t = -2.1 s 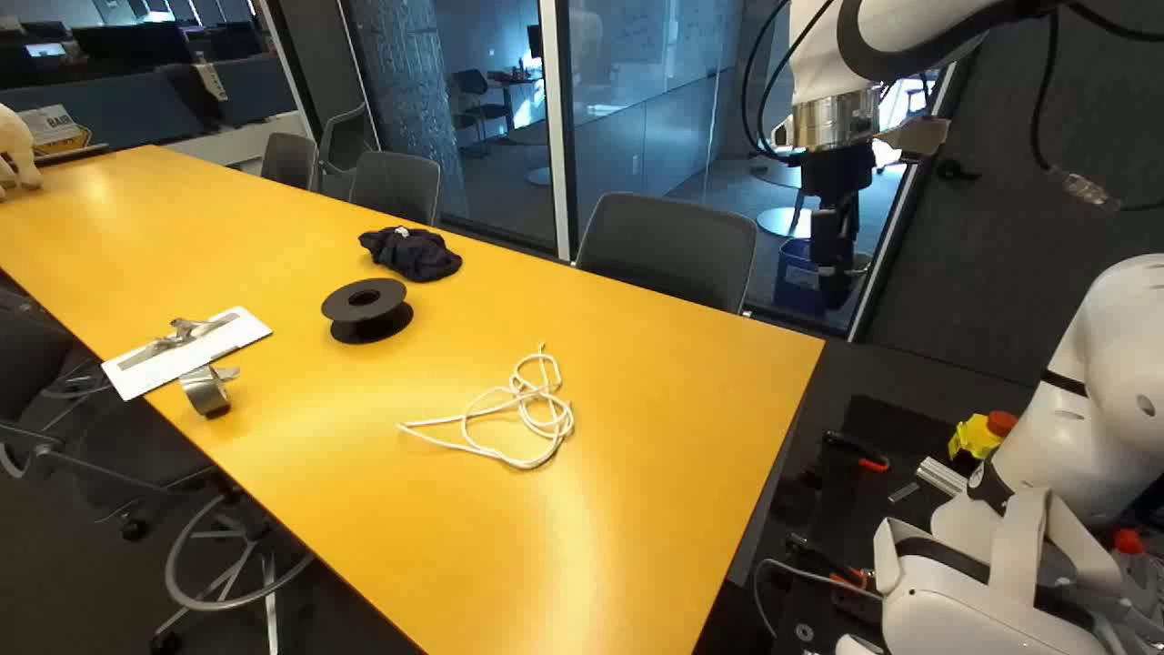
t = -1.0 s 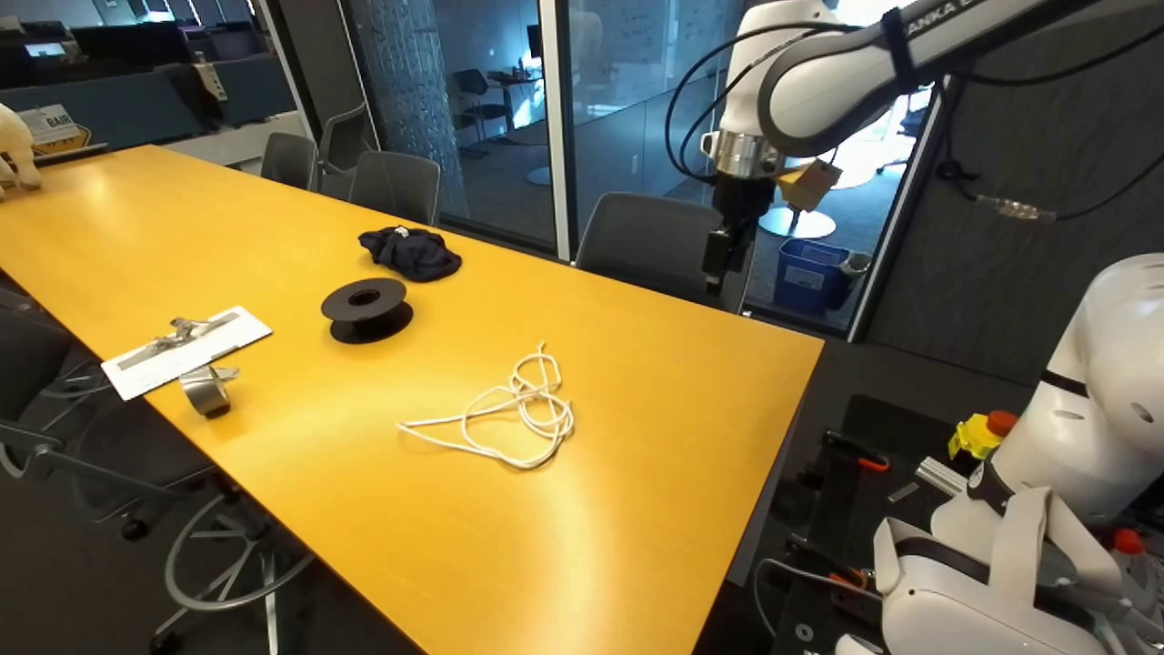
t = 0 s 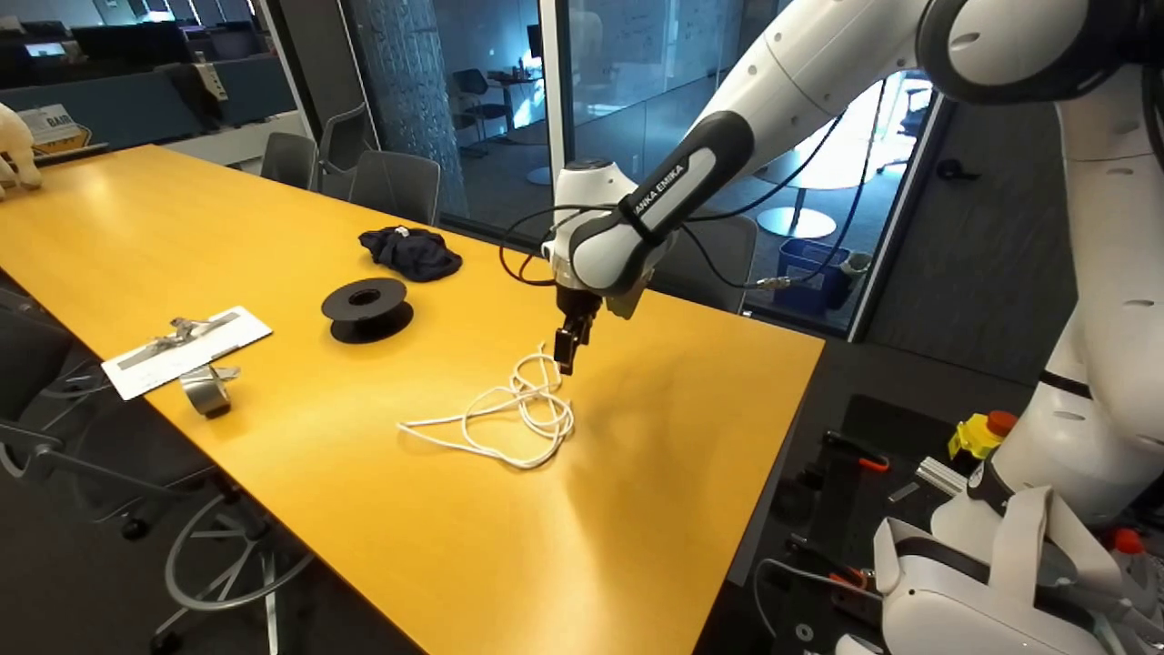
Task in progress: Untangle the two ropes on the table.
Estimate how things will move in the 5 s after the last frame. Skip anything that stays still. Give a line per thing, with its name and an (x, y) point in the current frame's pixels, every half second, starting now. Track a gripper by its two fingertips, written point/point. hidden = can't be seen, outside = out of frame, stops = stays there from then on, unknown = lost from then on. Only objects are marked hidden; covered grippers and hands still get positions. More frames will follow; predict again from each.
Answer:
white rope: (524, 418) (524, 418) (524, 418) (524, 418) (524, 418) (526, 416) (527, 411) (563, 386) (599, 360) (632, 342) (657, 353)
white rope: (497, 409) (497, 409) (497, 409) (497, 409) (498, 408) (500, 406) (500, 404) (505, 399) (511, 395) (516, 391) (520, 391)
gripper: (583, 344)/(568, 373) (555, 367)/(544, 399) (534, 372)/(524, 404) (525, 372)/(513, 403) (521, 379)/(512, 400) (517, 388)/(515, 392) (520, 374)/(520, 375) (561, 306)/(560, 307) (631, 249)/(630, 250) (714, 221)/(713, 222) (742, 268)/(740, 269)

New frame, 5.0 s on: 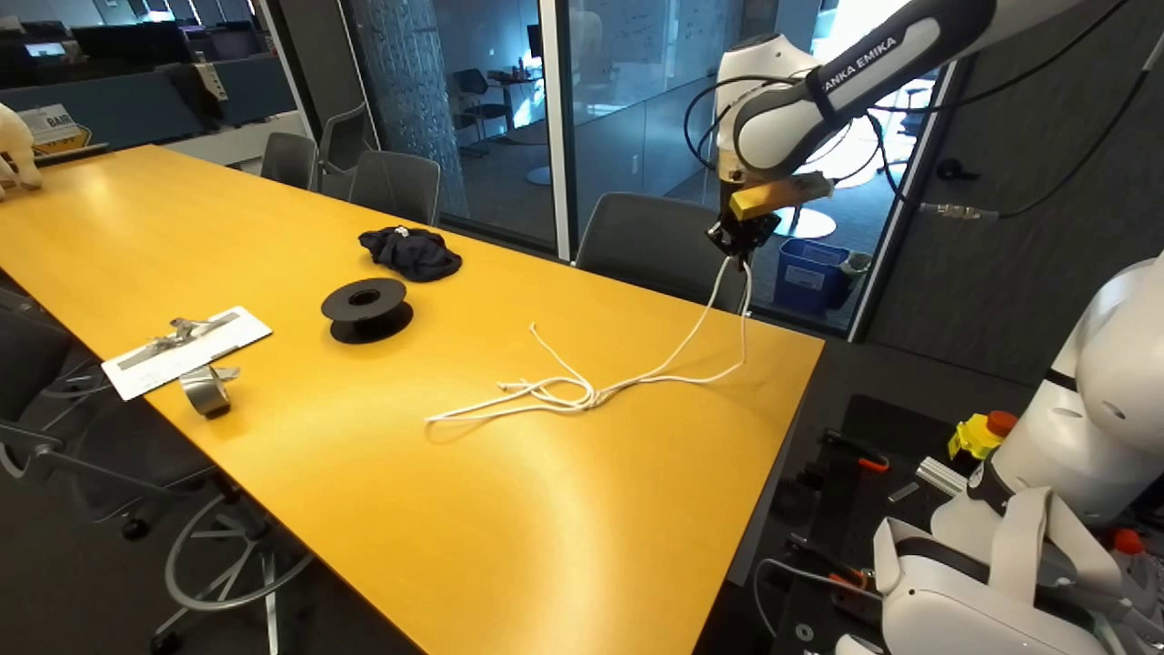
white rope: (657, 353) (663, 361) (669, 364) stops
gripper: (742, 268)/(740, 269) (757, 295)/(755, 295) (791, 304)/(789, 304) (791, 329)/(789, 329) (798, 329)/(796, 329) (807, 331)/(795, 331) (794, 322)/(758, 328) (700, 325)/(662, 342) (616, 337)/(585, 362) (573, 362)/(554, 393) (527, 384)/(515, 418)

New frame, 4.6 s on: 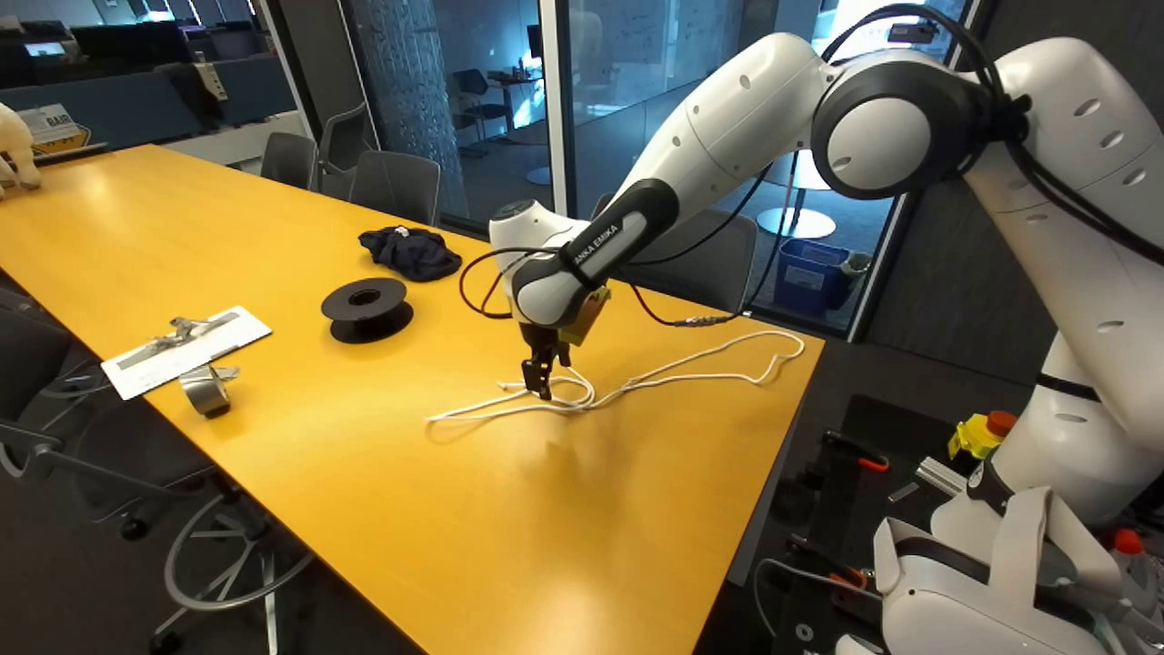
white rope: (520, 391) (520, 391) (520, 391) (520, 391) (520, 391) (521, 391) (524, 389) (522, 386) (513, 384) (519, 361) (528, 348)
gripper: (566, 366)/(549, 398) (518, 391)/(506, 426) (480, 416)/(469, 454) (473, 404)/(462, 441) (472, 402)/(465, 425) (478, 418)/(477, 420) (493, 415)/(493, 416) (481, 389)/(481, 390) (479, 357)/(478, 358) (486, 293)/(485, 295) (518, 229)/(516, 230)

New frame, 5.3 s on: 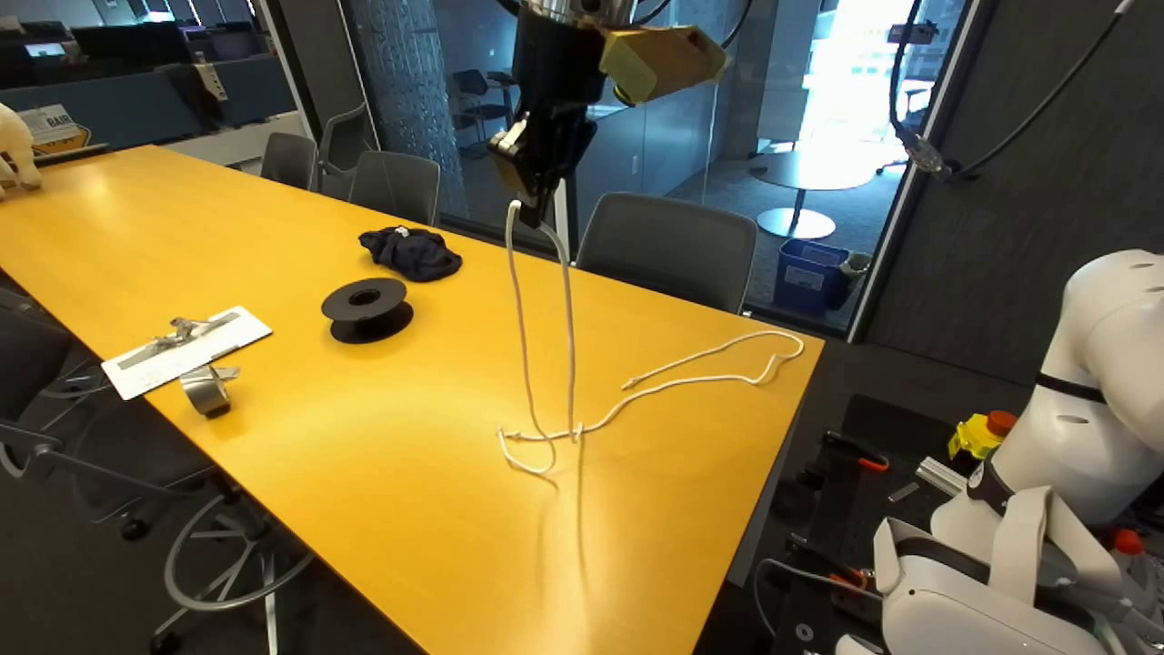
white rope: (540, 358) (554, 370) (575, 377) (581, 368) (579, 340) (568, 311) (564, 290) (576, 294) (591, 305) (607, 320) (623, 331)
gripper: (533, 218)/(531, 220) (555, 229)/(553, 231) (591, 240)/(589, 241) (593, 229)/(591, 230) (583, 187)/(581, 187) (572, 158)/(570, 158) (574, 127)/(573, 126) (593, 144)/(592, 143) (625, 198)/(624, 198) (653, 244)/(651, 244) (691, 271)/(689, 271)

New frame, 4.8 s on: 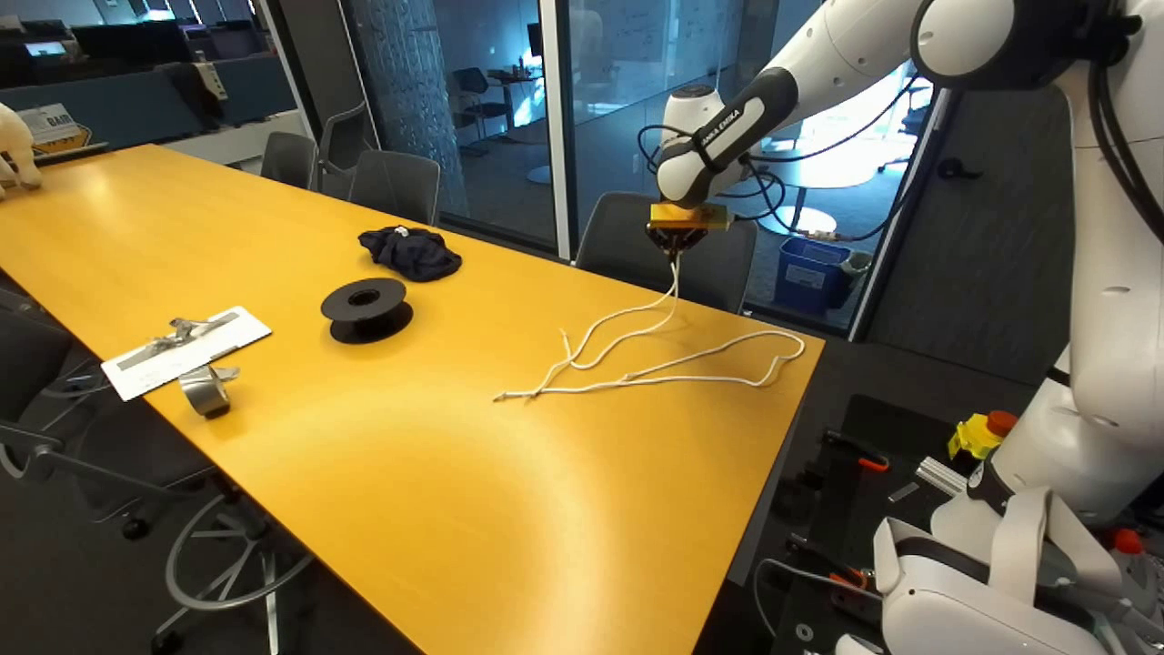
white rope: (617, 329) (632, 333) (639, 338) (642, 338) stops
gripper: (673, 261)/(672, 261) (717, 287)/(715, 287) (737, 307)/(736, 308) (744, 308)/(742, 309) (759, 308)/(748, 309) (757, 302)/(726, 309) (691, 312)/(655, 322) (636, 340)/(597, 347) (598, 364)/(556, 367) (581, 370)/(538, 370) (575, 376)/(533, 374)

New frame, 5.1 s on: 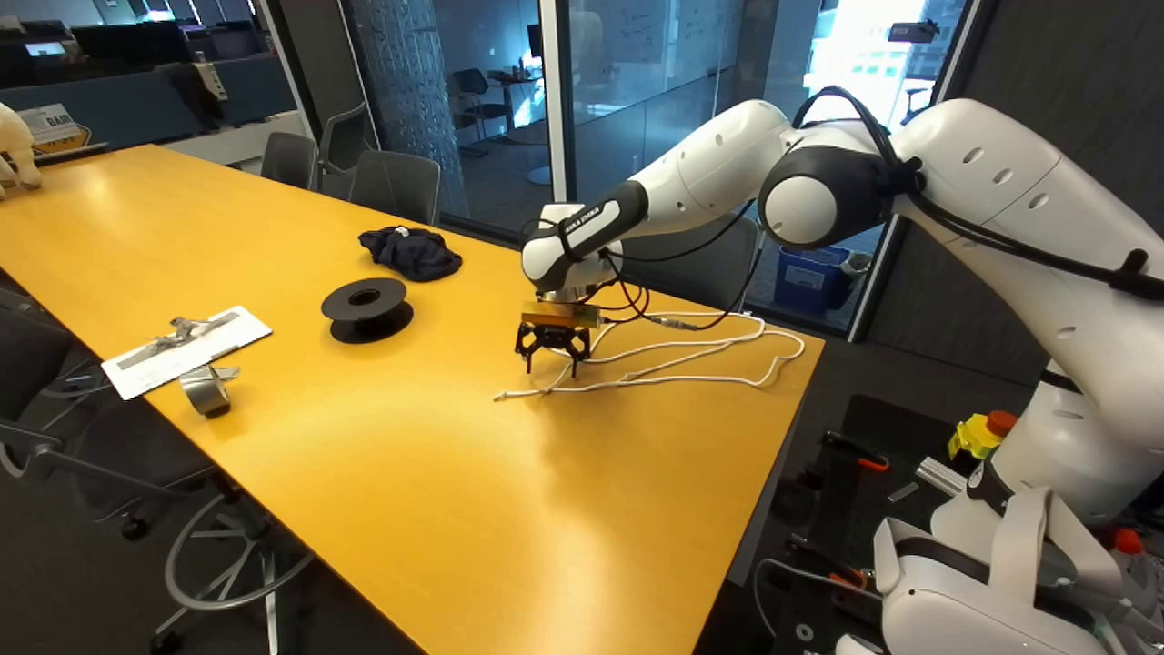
gripper: (574, 376)/(533, 373) (570, 376)/(535, 373) (560, 375)/(548, 374) (555, 373)/(554, 373) (546, 337)/(545, 337) (547, 308)/(546, 308) (539, 335)/(537, 335) (550, 337)/(533, 334) (587, 314)/(549, 312) (616, 290)/(579, 289) (640, 295)/(602, 295)

